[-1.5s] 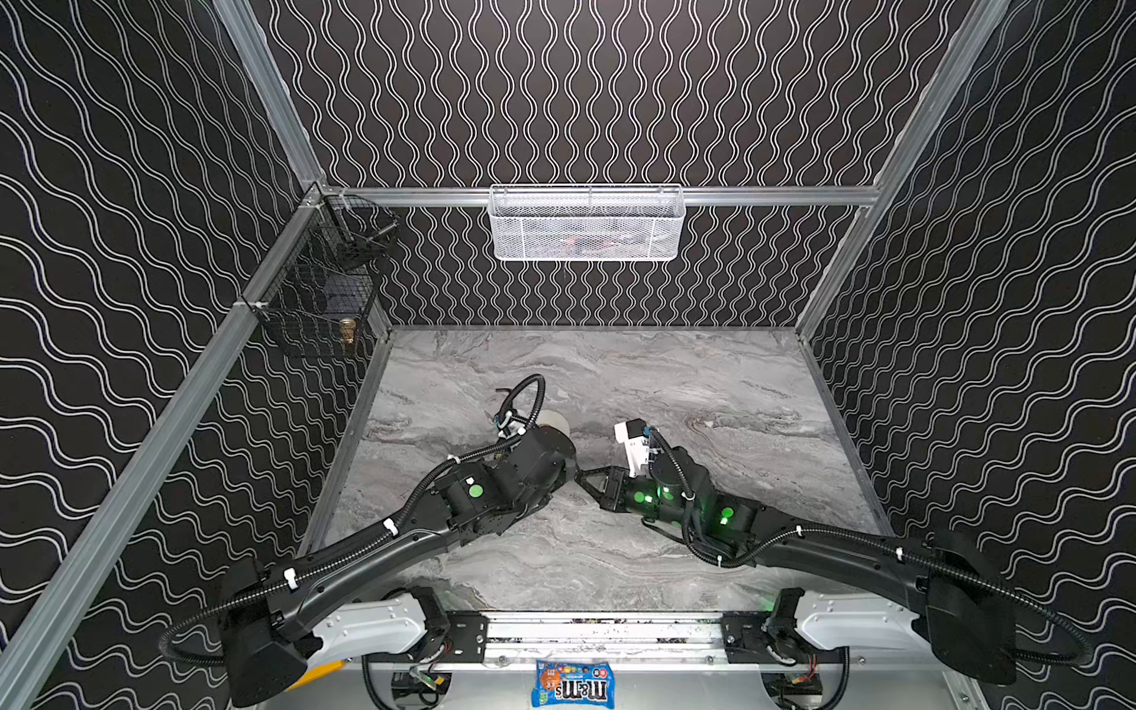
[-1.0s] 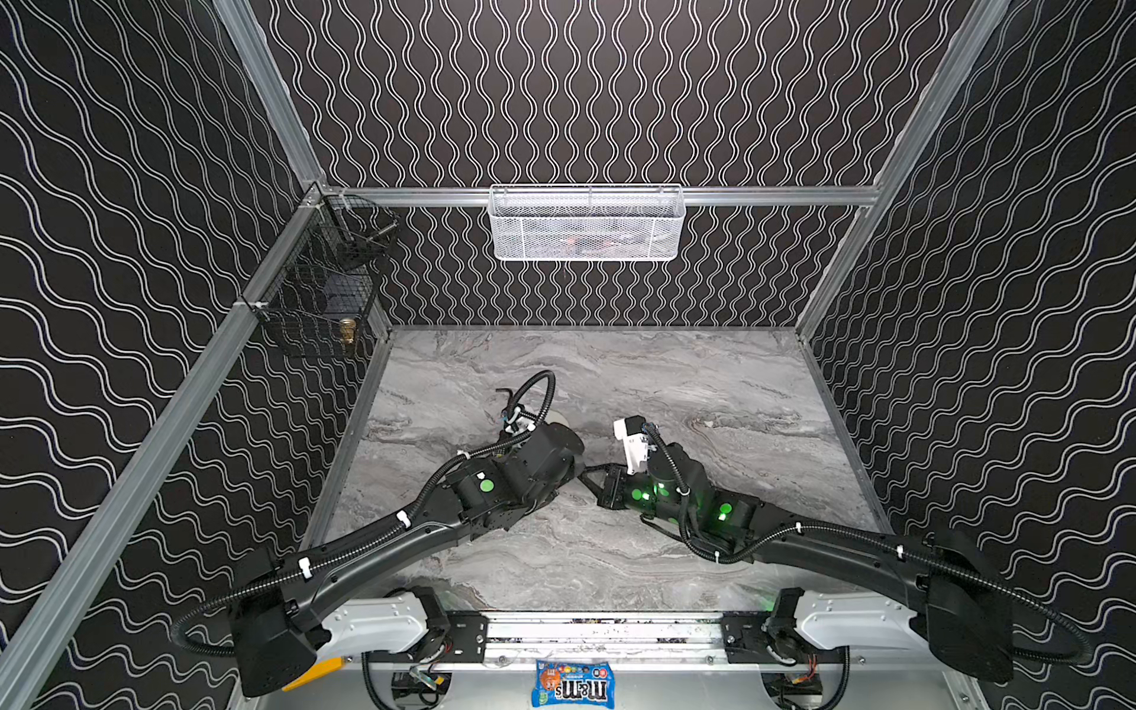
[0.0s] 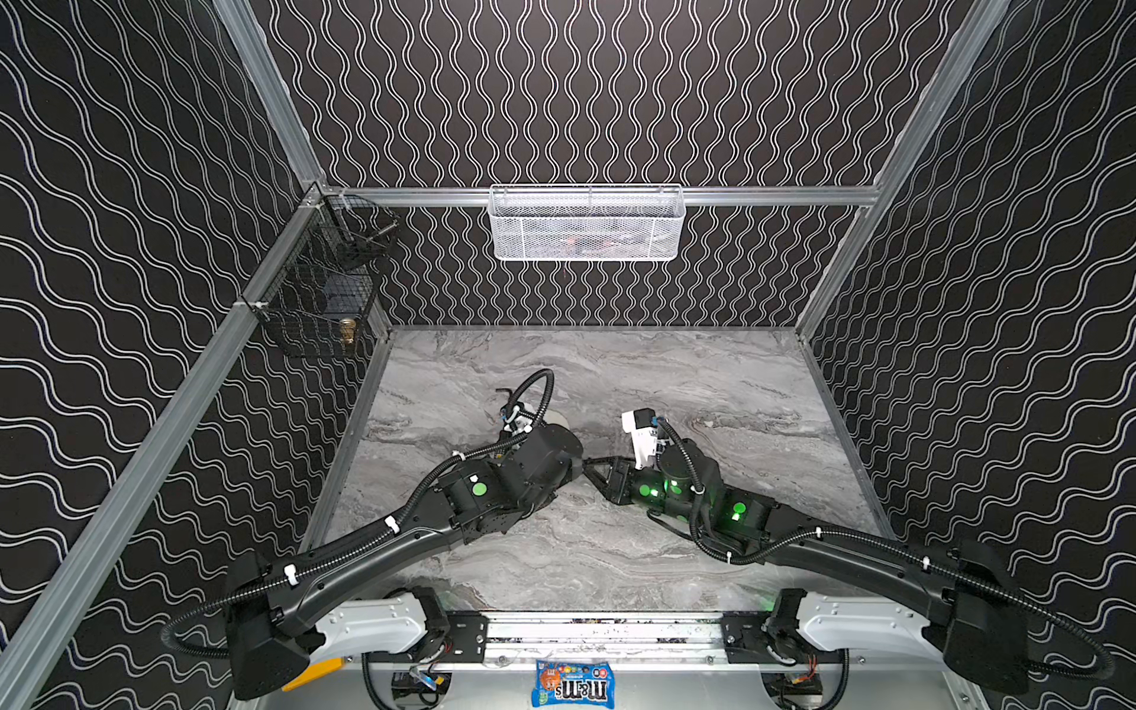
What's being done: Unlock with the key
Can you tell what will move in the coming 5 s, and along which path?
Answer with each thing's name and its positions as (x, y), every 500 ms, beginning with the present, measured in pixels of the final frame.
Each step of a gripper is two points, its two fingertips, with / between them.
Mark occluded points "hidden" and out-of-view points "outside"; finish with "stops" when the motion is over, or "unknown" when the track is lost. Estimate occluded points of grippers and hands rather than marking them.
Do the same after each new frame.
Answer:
blue padlock: hidden hidden (566, 438) (572, 426) (576, 417) (583, 409) (590, 401) (584, 404) (572, 412) (567, 426) (573, 450)
left gripper: (566, 453)/(579, 461) (565, 445)/(579, 454) (565, 438)/(580, 447) (566, 424)/(584, 436) (569, 415)/(587, 428) (575, 409)/(593, 421) (581, 401)/(599, 413) (575, 405)/(594, 417) (565, 414)/(584, 422) (558, 431)/(577, 435) (564, 449)/(578, 460)
right gripper: (579, 460)/(579, 465) (577, 457)/(577, 463) (575, 455)/(575, 460) (580, 442)/(578, 447) (585, 433)/(583, 438) (591, 424)/(589, 429) (598, 415)/(595, 421) (594, 421)/(592, 426) (594, 427)/(591, 432) (613, 418)/(611, 423) (588, 431)/(589, 437)

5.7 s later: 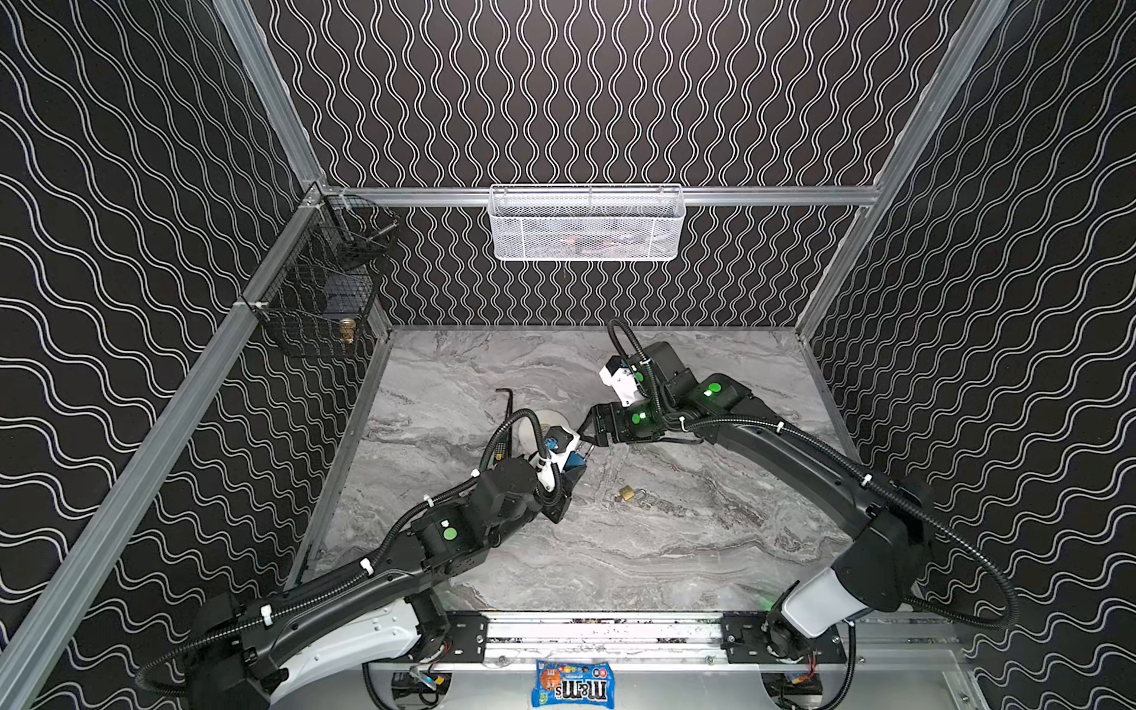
blue padlock: (577, 460) (580, 465) (588, 469) (604, 487) (616, 527) hidden hidden hidden hidden (609, 552) (609, 552)
left gripper: (566, 456)/(580, 470) (568, 460)/(580, 476) (573, 463)/(584, 479) (593, 481)/(599, 497) (612, 520)/(609, 536) (611, 541)/(603, 557) (609, 543)/(602, 559) (609, 543)/(602, 559) (612, 540)/(602, 566) (598, 474)/(589, 508) (515, 444)/(524, 466)
right gripper: (577, 433)/(582, 440) (588, 440)/(593, 447) (598, 446)/(602, 451) (627, 465)/(630, 471) (653, 481)/(655, 486) (660, 492)/(664, 497) (660, 494)/(664, 499) (659, 495)/(662, 501) (662, 490)/(666, 495) (690, 430)/(698, 451) (729, 423)/(724, 446)

